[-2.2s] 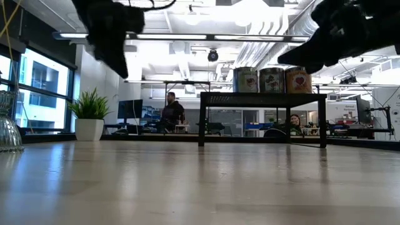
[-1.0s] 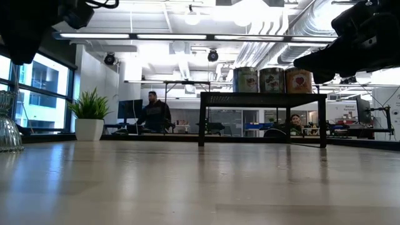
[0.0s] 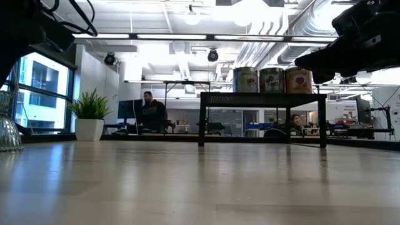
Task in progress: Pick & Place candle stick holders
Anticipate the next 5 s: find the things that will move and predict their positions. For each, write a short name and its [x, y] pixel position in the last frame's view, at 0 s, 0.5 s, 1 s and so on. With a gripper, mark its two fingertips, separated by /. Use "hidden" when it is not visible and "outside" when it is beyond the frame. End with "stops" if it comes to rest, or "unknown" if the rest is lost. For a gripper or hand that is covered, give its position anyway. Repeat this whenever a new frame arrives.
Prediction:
clear ribbed glass candlestick holder: [7, 122] [6, 123] [8, 122] [94, 100] [179, 68] [213, 73] [213, 81] [213, 86] [210, 86] stops
robot's left gripper: outside outside outside [96, 76]/[96, 75] [174, 49]/[174, 49] [209, 64]/[209, 64] [210, 72]/[210, 72] [209, 74]/[209, 75] [209, 74]/[209, 75] [214, 72]/[214, 72] [207, 58]/[207, 58]

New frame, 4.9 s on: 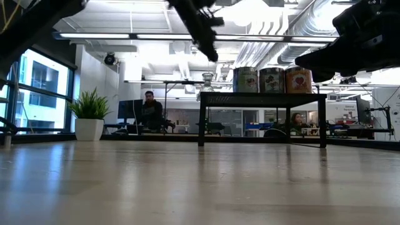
clear ribbed glass candlestick holder: [208, 87] [208, 87] [208, 87] [208, 87] [209, 87] [213, 87] stops
robot's left gripper: [217, 62]/[217, 62] [193, 73]/[193, 73] [199, 90]/[199, 90] [199, 92]/[199, 92] [193, 94]/[193, 94] [203, 95]/[203, 95] [206, 93]/[206, 93] [202, 77]/[202, 77] [178, 70]/[178, 70] [75, 50]/[75, 50] outside
robot's right gripper: [296, 59]/[296, 59] [297, 59]/[297, 59] [296, 61]/[296, 61] [296, 62]/[296, 62] [296, 62]/[296, 62] [296, 62]/[296, 62] [296, 62]/[296, 62] [297, 62]/[297, 62] [298, 67]/[298, 67] stops

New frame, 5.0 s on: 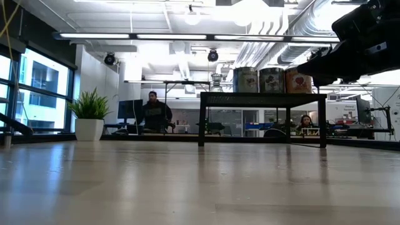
pale yellow labelled candle jar: hidden hidden hidden hidden hidden [170, 105] [218, 55] [215, 61] [217, 75] [217, 77] [216, 78]
robot's left gripper: outside outside outside outside outside [174, 92]/[174, 92] [209, 39]/[209, 39] [209, 47]/[209, 47] [212, 61]/[212, 61] [213, 65]/[213, 65] [215, 64]/[215, 64]

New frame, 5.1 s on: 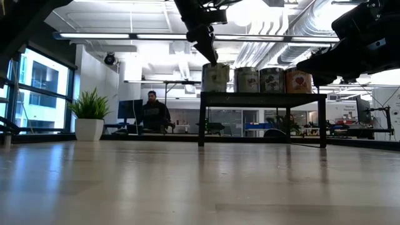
robot's left gripper: [215, 64]/[215, 64] [221, 61]/[221, 61] [205, 64]/[205, 64] [206, 80]/[206, 80] [210, 74]/[210, 74] [206, 68]/[206, 68] [170, 66]/[170, 66] [136, 67]/[136, 67] [115, 75]/[115, 75] [109, 66]/[109, 66] [109, 66]/[109, 66]
robot's right gripper: [297, 64]/[297, 64] [297, 64]/[297, 64] [298, 64]/[298, 64] [300, 63]/[300, 63] [300, 63]/[300, 63] [297, 61]/[297, 61] [279, 52]/[279, 52] [296, 49]/[296, 49] [300, 58]/[300, 58] [299, 66]/[299, 66] [299, 72]/[299, 72]

